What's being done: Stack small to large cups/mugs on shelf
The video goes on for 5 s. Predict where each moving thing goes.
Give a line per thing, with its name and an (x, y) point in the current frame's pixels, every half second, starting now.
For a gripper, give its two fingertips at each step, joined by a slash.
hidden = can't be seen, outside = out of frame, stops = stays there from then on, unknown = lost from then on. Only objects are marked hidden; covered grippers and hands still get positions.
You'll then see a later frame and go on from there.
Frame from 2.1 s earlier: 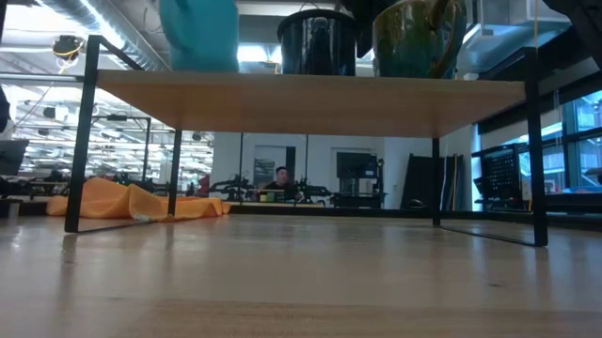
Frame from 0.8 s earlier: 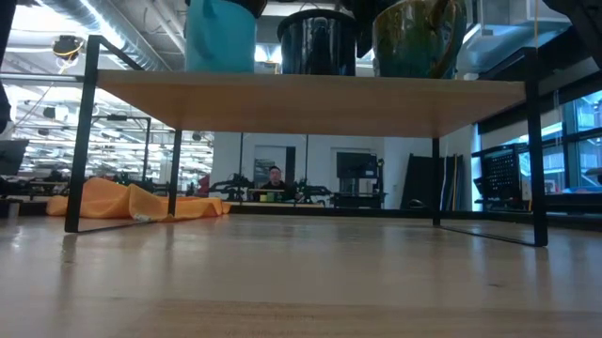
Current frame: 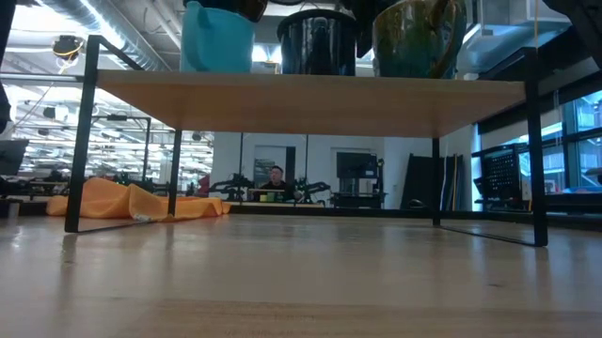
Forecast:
left gripper: (221, 23)/(254, 23) (188, 26)/(246, 8) outside outside outside outside outside (54, 21)/(61, 23) (71, 28)/(79, 30) (88, 36)/(96, 38) (98, 42)/(107, 42)
right gripper: (359, 57)/(348, 45) (359, 57)/(348, 45) outside outside outside outside outside outside outside (564, 26)/(557, 23) (555, 31)/(547, 28)

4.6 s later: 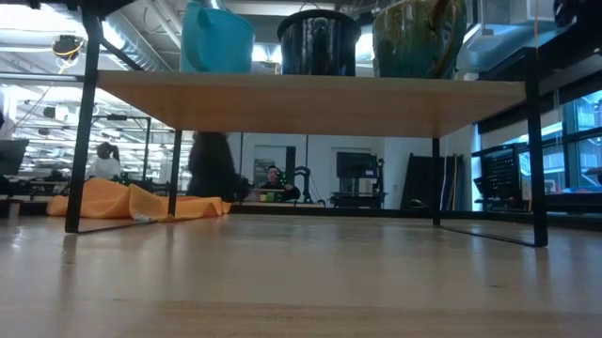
left gripper: (91, 38)/(100, 39) (100, 43)/(109, 43) (106, 49)/(116, 47) (107, 60)/(120, 42) (109, 67)/(135, 0) (110, 70)/(141, 0) (111, 72)/(144, 2) (111, 72)/(146, 5) (115, 71)/(147, 10) (125, 63)/(150, 21) (135, 56)/(152, 33)
right gripper: (564, 26)/(557, 23) (552, 32)/(544, 29) (543, 37)/(534, 34) (543, 37)/(534, 34) (542, 39)/(529, 32) (533, 43)/(502, 9) (521, 43)/(487, 7) (498, 35)/(484, 16) (479, 34)/(485, 22) (479, 54)/(482, 43) (480, 74)/(479, 64)

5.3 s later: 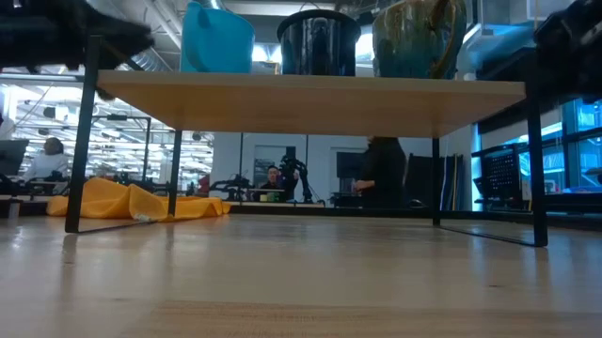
left gripper: (141, 52)/(153, 39) (138, 74)/(146, 67) (137, 79)/(144, 72) stops

